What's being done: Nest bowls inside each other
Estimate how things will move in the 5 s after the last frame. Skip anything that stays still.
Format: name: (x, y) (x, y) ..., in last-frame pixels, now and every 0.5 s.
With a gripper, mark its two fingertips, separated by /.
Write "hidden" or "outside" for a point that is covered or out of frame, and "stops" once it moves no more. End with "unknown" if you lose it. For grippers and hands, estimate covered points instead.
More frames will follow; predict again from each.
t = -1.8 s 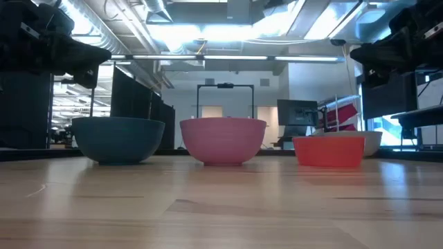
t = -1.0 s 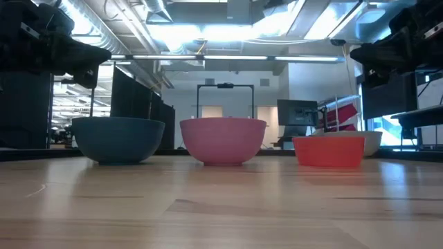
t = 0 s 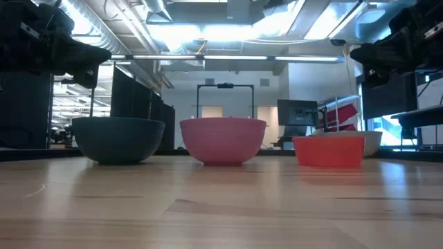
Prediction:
beige bowl: (350, 143) (350, 143) (350, 143) (350, 143) (350, 143) (350, 143) (348, 143) (294, 112) (242, 73) (226, 93) (228, 118)
robot's left gripper: (109, 56)/(109, 56) (109, 56)/(109, 56) (115, 62)/(115, 62) (119, 66)/(119, 66) stops
robot's right gripper: (350, 56)/(350, 56) (344, 58)/(344, 58) (334, 67)/(334, 67) (335, 93)/(336, 93) (335, 117)/(340, 117) (341, 138)/(347, 138) (333, 140)/(334, 140) (285, 110)/(285, 110) (243, 77)/(243, 77) (218, 85)/(218, 85) (225, 105)/(225, 107)

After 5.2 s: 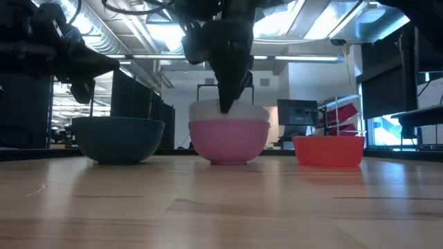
beige bowl: (229, 127) (229, 130) (229, 130) (229, 130) (229, 130) (229, 130) (229, 130) (231, 130) (231, 130) (215, 135) (165, 134)
pink bowl: (229, 141) (229, 141) (229, 141) (229, 141) (229, 141) (229, 141) (229, 141) (231, 141) (231, 141) (215, 141) (165, 141)
dark teal bowl: (118, 140) (118, 140) (118, 140) (118, 140) (126, 134) (165, 100) (200, 77) (220, 96) (232, 113) (214, 120) (165, 120)
robot's left gripper: (119, 65)/(119, 65) (114, 51)/(113, 49) (130, 88)/(122, 79) (118, 113)/(105, 104) (127, 136)/(120, 133) (144, 100)/(144, 100) (207, 66)/(207, 66) (225, 83)/(225, 83) (224, 109)/(224, 109) (202, 120)/(202, 120) (156, 117)/(156, 117)
robot's right gripper: (225, 108)/(225, 110) (212, 55)/(215, 61) outside outside outside outside (356, 15)/(359, 19) (362, 14)/(365, 18) (367, 14)/(370, 18) stops

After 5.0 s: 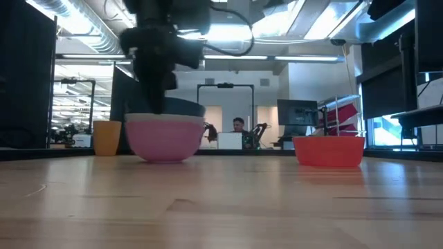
beige bowl: (165, 134) (152, 132) stops
pink bowl: (165, 141) (152, 141) stops
dark teal bowl: (165, 120) (152, 119) stops
small red bowl: (329, 151) (329, 151) (329, 151) (329, 151) (329, 151) (329, 151) (329, 150) (293, 137) (232, 118) (171, 99) hidden
robot's left gripper: (156, 117)/(156, 117) (151, 107)/(150, 105) (168, 84)/(165, 78) (178, 58)/(175, 50) (159, 39)/(156, 31) (153, 29)/(151, 21) (153, 30)/(151, 22) (135, 27)/(132, 20) (116, 19)/(113, 12) stops
robot's right gripper: (368, 15)/(370, 19) (368, 15)/(370, 19) (368, 16)/(370, 19) (324, 56)/(326, 59) (330, 111)/(329, 115) (345, 122)/(338, 125) (349, 152)/(342, 152) (255, 90)/(255, 90) (165, 62)/(165, 62) (158, 93)/(159, 94) (158, 83)/(162, 88)

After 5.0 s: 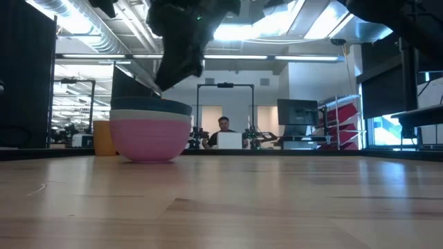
large translucent peach bowl: hidden hidden hidden hidden hidden hidden hidden (190, 29) (249, 80) (252, 112) (255, 142)
robot's left gripper: (114, 18)/(111, 11) (91, 14)/(83, 3) outside outside outside outside (34, 72)/(34, 72) (198, 49)/(198, 49) (243, 101)/(243, 101) (247, 135)/(247, 135) (250, 138)/(249, 137)
robot's right gripper: (159, 82)/(163, 87) (225, 16)/(224, 23) outside outside outside outside outside (369, 17)/(370, 26) (380, 18)/(381, 29) stops

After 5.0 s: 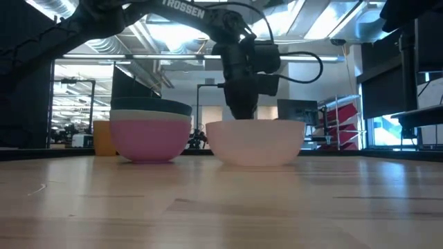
beige bowl: (150, 132) (150, 132) (150, 132) (150, 132) (150, 132) (150, 132) (150, 132) (168, 114) (190, 91) (213, 69) (238, 114)
pink bowl: (150, 140) (150, 140) (150, 140) (150, 140) (150, 140) (150, 140) (150, 140) (168, 123) (192, 101) (216, 79) (240, 123)
dark teal bowl: (151, 120) (151, 120) (151, 120) (151, 120) (151, 120) (151, 120) (150, 120) (167, 102) (188, 81) (209, 59) (236, 103)
robot's left gripper: (249, 138)/(249, 137) (228, 98)/(226, 95) (180, 75)/(174, 71) (190, 92)/(183, 91) (181, 105)/(173, 104) (182, 111)/(174, 109) (178, 123)/(170, 121) (178, 128)/(176, 127) (181, 92)/(179, 92) (216, 68)/(215, 67) (246, 102)/(245, 101)
robot's right gripper: (381, 18)/(383, 29) (381, 19)/(383, 30) (374, 16)/(376, 26) (372, 12)/(373, 23) (373, 11)/(374, 23) (372, 11)/(373, 22) (372, 11)/(373, 23) (372, 12)/(373, 23) (372, 13)/(373, 24) (379, 13)/(379, 25) (382, 9)/(382, 23)

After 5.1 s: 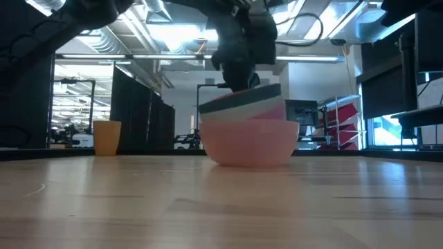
dark teal bowl: (241, 111) (244, 109) (252, 112) stops
orange cup: (107, 138) (107, 138) (107, 138) (107, 138) (107, 138) (107, 138) (107, 138) (107, 138) (107, 138) (119, 131) (137, 121)
robot's left gripper: (248, 109)/(248, 108) (253, 116)/(252, 115) (253, 119)/(251, 117) (225, 83)/(224, 79) (159, 71)/(163, 71) (127, 100)/(132, 101) (119, 115)/(125, 116) (114, 118)/(120, 119) (113, 126)/(118, 127) (123, 130)/(123, 130) (135, 103)/(135, 103)
robot's right gripper: (383, 9)/(383, 23) (386, 9)/(386, 23) (387, 12)/(386, 25) (385, 20)/(385, 32) (385, 31)/(385, 41) (376, 34)/(378, 43) (379, 37)/(382, 46) (380, 37)/(383, 47) (380, 35)/(384, 46) (378, 36)/(381, 46) (366, 43)/(368, 50)

